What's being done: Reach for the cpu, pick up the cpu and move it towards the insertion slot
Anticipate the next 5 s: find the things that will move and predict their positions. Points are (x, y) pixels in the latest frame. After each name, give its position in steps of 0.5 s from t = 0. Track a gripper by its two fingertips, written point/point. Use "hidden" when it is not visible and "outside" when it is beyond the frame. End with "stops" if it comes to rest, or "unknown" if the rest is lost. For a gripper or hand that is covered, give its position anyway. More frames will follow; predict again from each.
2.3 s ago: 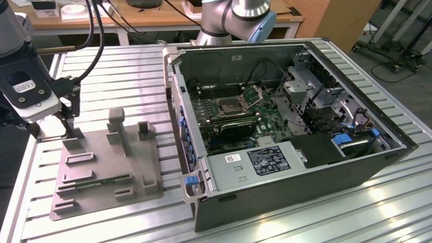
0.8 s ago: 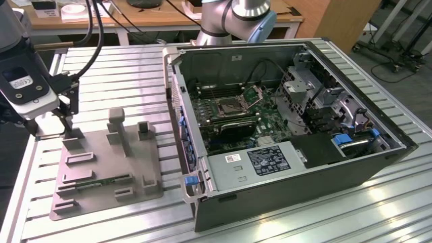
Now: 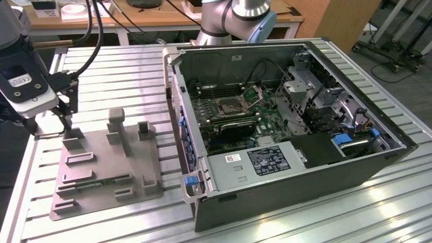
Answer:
silver square CPU: (49, 124) (48, 123) (48, 122) (47, 121) (47, 120) (46, 119) (46, 119) (45, 118) stops
gripper: (68, 125)/(39, 129) (68, 124)/(39, 128) (67, 123)/(38, 127) (67, 122)/(37, 126) (66, 121)/(37, 125) (66, 120)/(36, 124) (65, 119)/(35, 123) (65, 119)/(35, 122) stops

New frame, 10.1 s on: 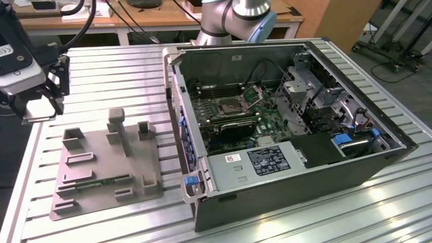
silver square CPU: (39, 109) (38, 108) (38, 107) (37, 106) (36, 105) (35, 103) (34, 102) (33, 100) (31, 98) (29, 95) (28, 94)
gripper: (61, 109)/(29, 112) (60, 108)/(29, 112) (60, 107)/(28, 111) (59, 106)/(27, 109) (58, 104)/(26, 108) (58, 103)/(25, 107) (57, 102)/(24, 105) (56, 100)/(23, 104) (55, 98)/(21, 101) (53, 95)/(19, 99) (52, 92)/(17, 96)

